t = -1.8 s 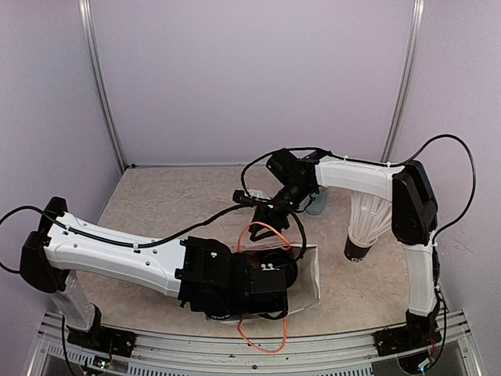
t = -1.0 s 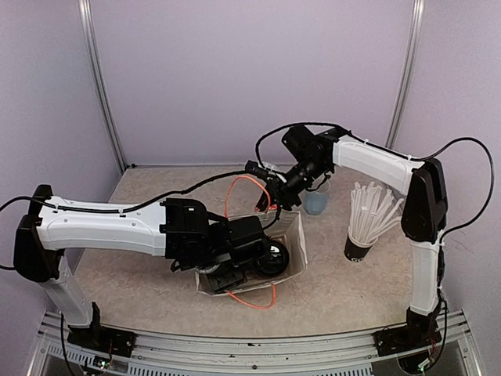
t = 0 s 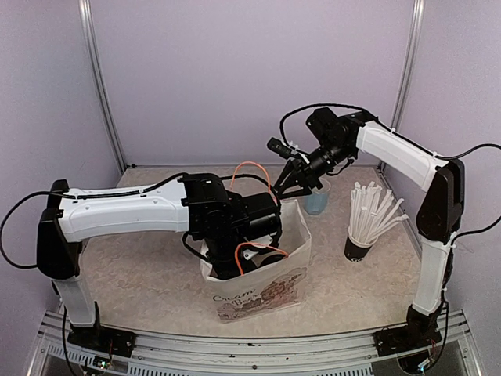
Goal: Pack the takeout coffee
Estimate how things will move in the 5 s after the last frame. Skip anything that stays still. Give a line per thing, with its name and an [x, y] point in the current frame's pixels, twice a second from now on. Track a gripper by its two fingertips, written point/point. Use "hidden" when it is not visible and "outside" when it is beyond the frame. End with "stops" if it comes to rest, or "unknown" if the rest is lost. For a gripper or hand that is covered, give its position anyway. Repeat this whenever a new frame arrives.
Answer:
white paper bag with orange handles: [256, 262] [256, 262] [262, 255] [259, 257] [259, 257] [259, 257] [259, 257] [255, 253] [255, 248] [266, 251] [274, 267]
white coffee cup with black lid: [272, 268] [273, 267] [277, 258] [270, 250] [261, 228] [260, 221] [254, 254] hidden hidden [282, 258] [290, 273]
robot's left gripper: [229, 270]/[246, 293] [231, 271]/[247, 293] [231, 259]/[250, 281] [238, 237]/[259, 260] [241, 203]/[265, 226] [238, 198]/[262, 220] [225, 233]/[248, 255] [222, 234]/[245, 255] [218, 221]/[239, 242] [240, 251]/[257, 280] [243, 264]/[257, 296]
robot's right gripper: [278, 197]/[276, 189] [280, 203]/[278, 196] [281, 200]/[280, 193] [283, 200]/[282, 191] [288, 188]/[287, 178] [291, 182]/[291, 172] [289, 184]/[287, 174] [276, 179]/[275, 168] [274, 185]/[273, 175] [265, 178]/[265, 167] [272, 220]/[269, 206]

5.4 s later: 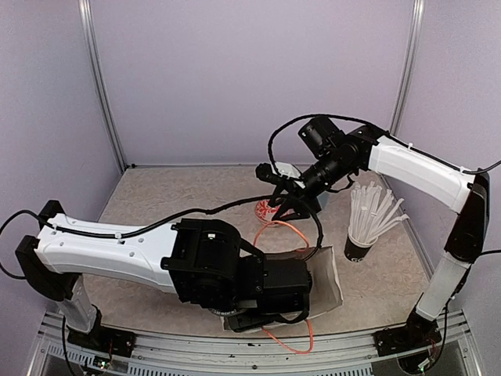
white paper bag with orange handles: [278, 284] [280, 291] [266, 274] [263, 263] [255, 257] [250, 257] [252, 260] [257, 262] stops
robot's left gripper: [247, 280]/[258, 314] [248, 283]/[257, 314] [241, 272]/[251, 301] [238, 264]/[250, 292] [238, 256]/[254, 281] [236, 255]/[255, 276] [236, 254]/[259, 275] [238, 243]/[269, 268] [242, 215]/[276, 238] [239, 190]/[276, 211] [205, 136]/[246, 154]
robot's right gripper: [274, 220]/[271, 205] [263, 229]/[262, 215] [260, 239]/[258, 228] [261, 244]/[259, 233] [265, 249]/[262, 238] [267, 250]/[264, 240] [267, 250]/[264, 240] [269, 249]/[267, 239] [275, 243]/[273, 233] [277, 230]/[276, 220] [317, 169]/[318, 158]

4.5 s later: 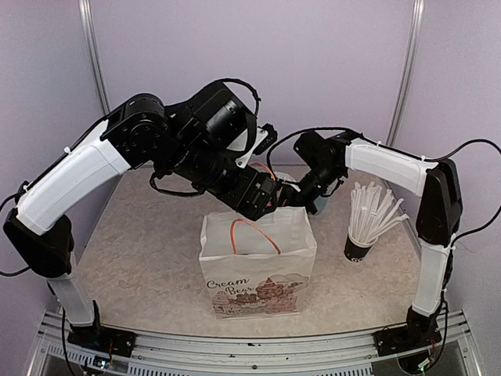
white wrapped straw: [365, 222] [365, 222] [365, 222] [365, 222] [369, 202] [372, 150] [342, 145] [306, 187] [265, 222] [254, 262] hidden
robot's left gripper: [239, 187]/[275, 208] [198, 134]/[239, 150] [143, 127]/[173, 126] [165, 143]/[190, 144] [164, 141]/[188, 142] [162, 145]/[187, 146] [157, 149]/[182, 150] [153, 154]/[179, 155] [153, 157]/[179, 159] [155, 166]/[181, 169] [157, 167]/[182, 169]
robot's right gripper: [278, 226]/[276, 216] [323, 165]/[324, 154] [375, 203]/[376, 187] [371, 216]/[372, 207] [375, 195]/[375, 194] [404, 110]/[404, 110] [375, 116]/[375, 116] [340, 154]/[340, 154] [276, 184]/[276, 184] [261, 232]/[248, 220] [328, 201]/[326, 192]

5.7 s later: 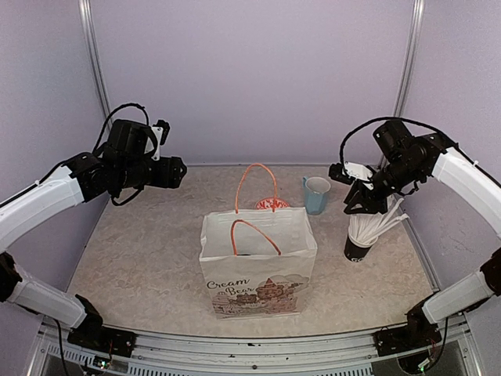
white wrapped straw: [355, 223] [351, 205] [346, 186] [341, 168] [339, 158] [314, 175] [272, 215] [264, 206] [279, 183] hidden hidden
black paper cup: [359, 245] [357, 241] [355, 237] [354, 234] [361, 222] [366, 219] stops
bundle of white wrapped straws: [370, 216] [366, 213] [361, 209] [356, 205] [351, 204] stops
robot's left gripper: [160, 167]/[185, 170] [161, 168]/[186, 171] [162, 170]/[187, 173] [165, 173]/[190, 177] [164, 174]/[189, 178] [161, 174]/[186, 178] [157, 173]/[183, 176] [155, 176]/[181, 180] [159, 180]/[184, 184] [157, 177]/[182, 181] [155, 181]/[180, 186]
robot's right gripper: [346, 211]/[347, 203] [349, 207]/[349, 206] [353, 162]/[353, 162] [360, 136]/[360, 135] [374, 114]/[373, 113] [367, 118]/[367, 118] [279, 174]/[276, 172] [287, 154]/[287, 154] [320, 134]/[319, 134] [269, 174]/[263, 162] [298, 160]/[294, 143]

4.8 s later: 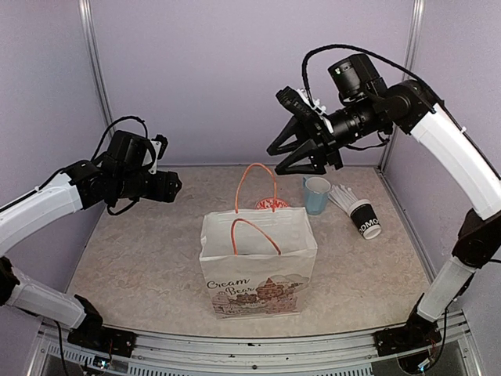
black paper cup: [366, 219] [366, 219] [366, 219] [366, 219] [370, 220] [374, 222] [378, 223] [382, 223] [386, 224] [390, 225] [393, 226]
bundle of white wrapped straws: [352, 207] [352, 207] [352, 207] [352, 207] [354, 208] [356, 209] [358, 209] [363, 210] [367, 210] [370, 211] [372, 212]
robot's left gripper: [155, 181]/[180, 186] [154, 180]/[179, 185] [154, 187]/[178, 192] [152, 191]/[176, 196] [152, 195]/[176, 200] [153, 198]/[177, 204] [152, 199]/[176, 205] [153, 200]/[177, 206] [153, 204]/[177, 211] stops
robot's right gripper: [278, 170]/[271, 152] [334, 166]/[335, 156] [350, 196]/[352, 189] [352, 209]/[354, 203] [355, 209]/[357, 202] [359, 208]/[360, 201] [363, 217]/[363, 214] [367, 222]/[367, 216] [372, 221]/[372, 216] [375, 223]/[375, 220] [379, 223]/[379, 218]

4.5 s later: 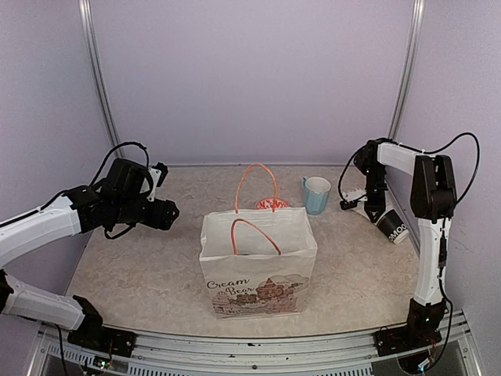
black paper cup: [391, 225] [394, 226] [399, 226] [403, 225] [403, 223] [401, 219] [395, 218] [393, 220] [393, 222] stops
bundle of white wrapped straws: [370, 211] [372, 212] [374, 213] [376, 213] [374, 212] [369, 210] [363, 208] [361, 208] stops
robot's left gripper: [154, 206]/[177, 213] [154, 207]/[178, 214] [154, 212]/[178, 221] [155, 214]/[178, 223] [155, 214]/[178, 223] [156, 216]/[179, 225] stops
robot's right gripper: [375, 223]/[375, 221] [379, 222]/[379, 218] [385, 223]/[385, 220] [390, 226]/[389, 223] [389, 224]/[389, 223] [387, 219]/[387, 219] [383, 216]/[383, 216] [382, 219]/[382, 219] [378, 222]/[378, 222] [373, 228]/[373, 228] [370, 233]/[370, 233]

